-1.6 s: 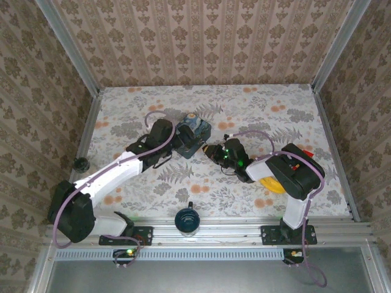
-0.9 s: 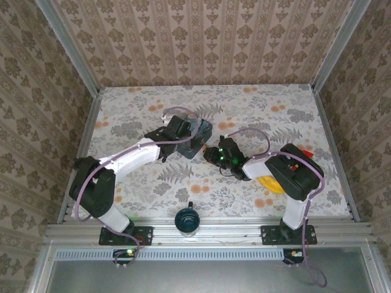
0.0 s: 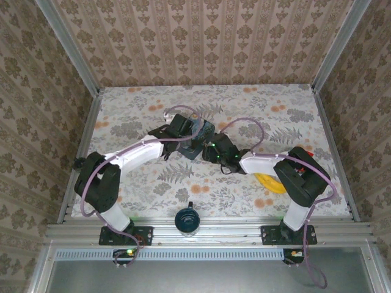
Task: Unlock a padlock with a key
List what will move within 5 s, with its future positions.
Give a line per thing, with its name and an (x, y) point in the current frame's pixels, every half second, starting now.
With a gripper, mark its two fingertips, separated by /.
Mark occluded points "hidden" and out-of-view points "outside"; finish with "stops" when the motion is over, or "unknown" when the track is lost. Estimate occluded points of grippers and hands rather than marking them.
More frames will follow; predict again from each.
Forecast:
robot's right gripper: (205, 151)/(215, 152) (205, 155)/(215, 154) (207, 154)/(213, 153) (209, 153)/(212, 153) (209, 153)/(211, 153) (208, 153)/(210, 153) (208, 151)/(209, 152) (206, 149)/(208, 149) stops

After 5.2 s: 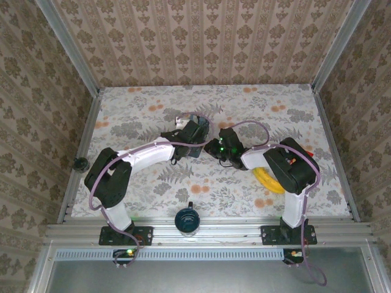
blue Starry Night tin box: (193, 136) (193, 136) (193, 136) (194, 136) (195, 135) (197, 135) (199, 135) (202, 135) (203, 133) (203, 134) (199, 135)
small black padlock: (204, 142) (205, 142) (205, 142) (206, 141) (207, 141) (208, 140) (211, 141) (214, 143) (216, 140) stops
robot's left gripper: (167, 138)/(188, 140) (167, 138)/(188, 140) (167, 138)/(188, 140) (167, 138)/(189, 140) (167, 139)/(188, 140) (168, 139)/(189, 140) (167, 140)/(188, 141) (167, 140)/(189, 141) (166, 140)/(188, 141) (175, 133)/(197, 134) (177, 135)/(195, 136)
robot's right gripper: (206, 145)/(207, 146) (206, 144)/(207, 145) (206, 143)/(207, 144) (207, 141)/(208, 142) (207, 141)/(208, 142) (209, 140)/(210, 140) (212, 141)/(214, 142) (216, 146)/(218, 146) (218, 141)/(219, 141) (218, 138)/(220, 139) (222, 133)/(223, 134)

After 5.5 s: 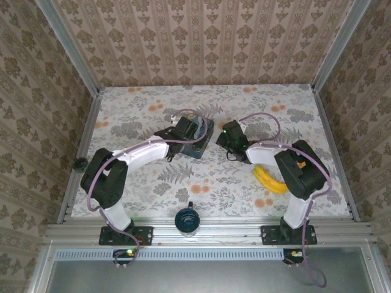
small black padlock: (220, 142) (221, 154) (222, 159) stops
robot's left gripper: (168, 137)/(186, 138) (152, 131)/(174, 129) (151, 138)/(173, 134) (154, 139)/(175, 134) (165, 143)/(186, 138) (171, 150)/(189, 144) (174, 148)/(186, 142) (171, 138)/(182, 131) (170, 132)/(180, 125) (171, 130)/(182, 124) (167, 126)/(181, 118)
robot's right gripper: (222, 136)/(223, 136) (221, 157)/(222, 157) (217, 160)/(219, 161) (223, 162)/(231, 162) (215, 132)/(229, 131) (202, 118)/(214, 117) (204, 125)/(213, 125) (204, 133)/(214, 134) (199, 139)/(209, 142) (198, 140)/(210, 142) (206, 132)/(219, 134)

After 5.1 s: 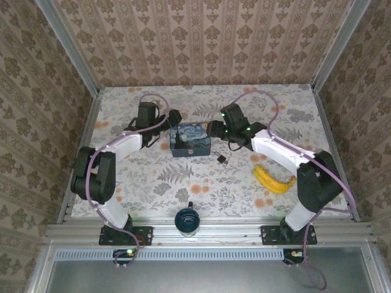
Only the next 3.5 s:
robot's left gripper: (163, 124)/(178, 115) (136, 128)/(156, 121) (115, 143)/(138, 138) (111, 143)/(134, 140) (116, 143)/(138, 141) (121, 136)/(142, 138) stops
robot's right gripper: (210, 128)/(224, 131) (239, 127)/(263, 129) (256, 140)/(281, 140) (264, 140)/(289, 140) (269, 138)/(293, 139) (270, 139)/(294, 140) (266, 141)/(287, 142) (261, 132)/(282, 131)

